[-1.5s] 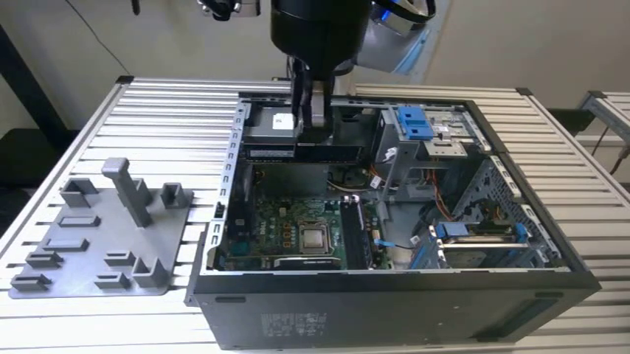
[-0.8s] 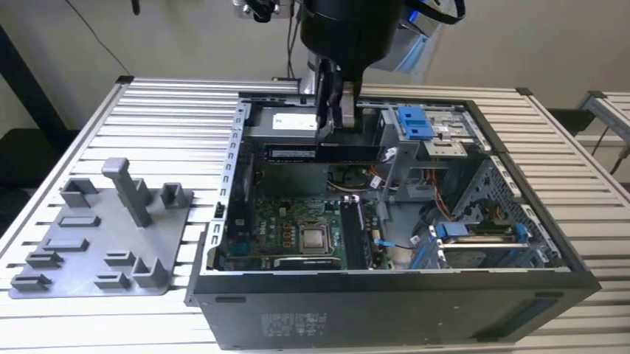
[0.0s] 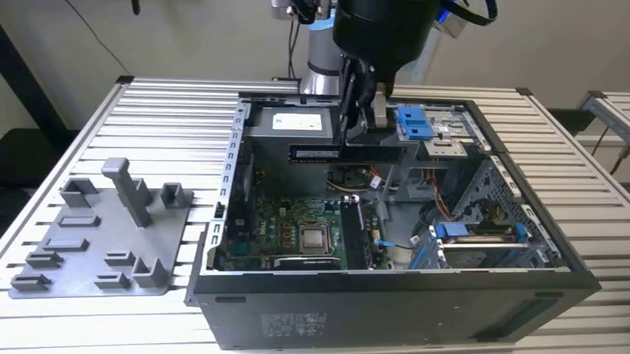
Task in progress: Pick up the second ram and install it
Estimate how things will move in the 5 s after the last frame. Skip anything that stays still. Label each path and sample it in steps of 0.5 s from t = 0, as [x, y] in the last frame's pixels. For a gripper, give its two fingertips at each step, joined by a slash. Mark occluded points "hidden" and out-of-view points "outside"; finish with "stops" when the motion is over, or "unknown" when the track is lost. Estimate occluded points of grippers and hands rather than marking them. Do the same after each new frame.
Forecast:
RAM stick: [345, 154] [357, 154] [369, 154] [381, 154] [391, 154] [394, 153] [394, 149] [391, 141] [389, 135] [388, 130] [386, 127]
gripper: [349, 151]/[350, 154] [362, 151]/[363, 154] [375, 151]/[375, 154] [385, 151]/[386, 153] [394, 151]/[395, 153] [396, 151]/[397, 153] [394, 145]/[395, 147] [391, 137]/[392, 139] [389, 130]/[390, 132] [387, 125]/[388, 127] [385, 120]/[385, 122]

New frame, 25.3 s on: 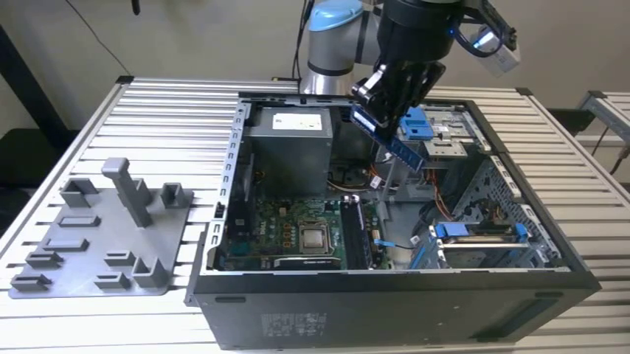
RAM stick: [386, 137] [386, 139] [386, 140] [385, 141] [385, 142] [385, 143] [385, 144] [385, 144] [384, 146] [384, 149] [384, 152]
gripper: [385, 134]/[383, 135] [386, 135]/[383, 136] [386, 136]/[384, 137] [386, 137]/[384, 138] [386, 138]/[384, 139] [386, 139]/[384, 140] [386, 139]/[384, 140] [386, 140]/[384, 140] [386, 141]/[383, 142] [385, 144]/[383, 145] [385, 147]/[382, 147]

